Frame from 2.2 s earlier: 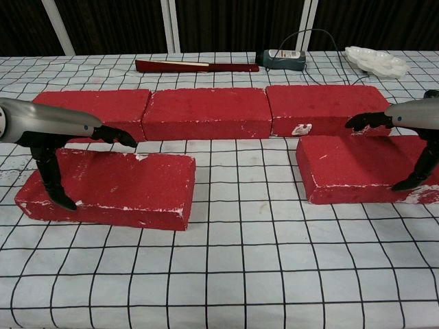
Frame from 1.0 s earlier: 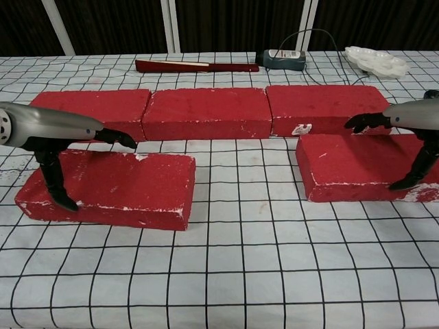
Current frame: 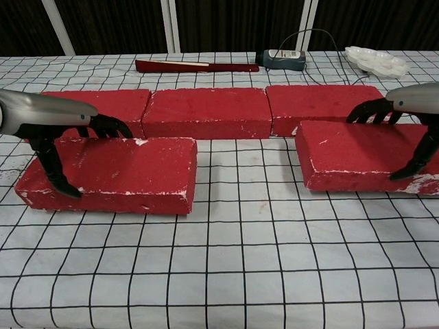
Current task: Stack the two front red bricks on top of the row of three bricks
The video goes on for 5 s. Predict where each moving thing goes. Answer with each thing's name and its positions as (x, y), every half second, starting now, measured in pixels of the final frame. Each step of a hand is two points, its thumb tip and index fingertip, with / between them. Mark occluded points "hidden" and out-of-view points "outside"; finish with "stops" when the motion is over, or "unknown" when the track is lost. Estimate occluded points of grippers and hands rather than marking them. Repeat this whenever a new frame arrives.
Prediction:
red brick with chipped edges: (108, 175) (97, 101) (93, 60) (100, 55) (111, 70) (119, 77) (120, 79) (133, 82) (138, 86) stops
red brick with large white scuff: (383, 157) (387, 115) (348, 93) (314, 83) (306, 86) (296, 86) (288, 87) (283, 88) (283, 86) (284, 89) (285, 91)
left robot hand: (80, 196)/(132, 138) (63, 122)/(113, 64) (65, 73)/(105, 25) (73, 66)/(111, 22) (85, 81)/(120, 40) (96, 88)/(128, 48) (98, 89)/(128, 51) (111, 92)/(145, 55) (116, 95)/(151, 60) stops
right robot hand: (390, 178)/(347, 122) (394, 135)/(350, 79) (356, 108)/(313, 58) (317, 95)/(280, 52) (307, 97)/(275, 58) (297, 98)/(268, 59) (287, 98)/(259, 60) (283, 99)/(257, 61) (282, 97)/(257, 58) (284, 100)/(257, 61) (284, 102)/(257, 64)

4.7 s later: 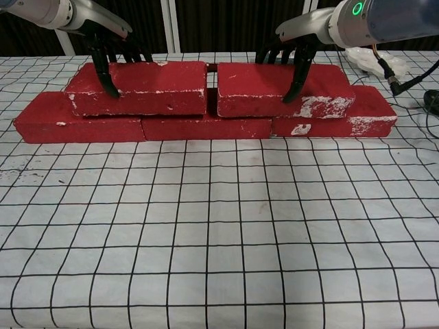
red brick with chipped edges: (138, 88) (137, 89) (136, 89) (140, 90) (142, 91) (142, 89) (143, 88) (145, 89) (147, 89) stops
left robot hand: (118, 97)/(152, 62) (118, 97)/(151, 63) (118, 98)/(150, 63) (121, 99)/(153, 64) (123, 100)/(155, 65) (124, 98)/(155, 63) (125, 97)/(156, 62) (127, 97)/(158, 62) (129, 98)/(160, 63) (132, 101)/(162, 66) (130, 100)/(163, 66)
right robot hand: (284, 101)/(257, 63) (283, 102)/(257, 64) (283, 102)/(257, 64) (283, 101)/(257, 64) (285, 100)/(257, 64) (285, 100)/(257, 64) (285, 100)/(257, 64) (286, 98)/(257, 63) (287, 96)/(257, 63) stops

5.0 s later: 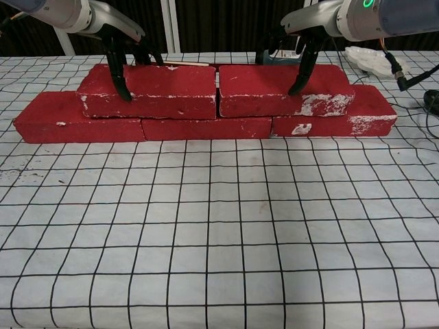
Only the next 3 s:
left robot hand: (130, 100)/(163, 66) (132, 101)/(163, 66) (137, 102)/(168, 66) (135, 104)/(167, 67) (132, 98)/(166, 61) (105, 72)/(134, 29) outside
right robot hand: (289, 94)/(257, 63) (290, 95)/(257, 63) (293, 93)/(257, 62) (296, 93)/(259, 61) (295, 94)/(259, 61) (309, 78)/(284, 33) outside

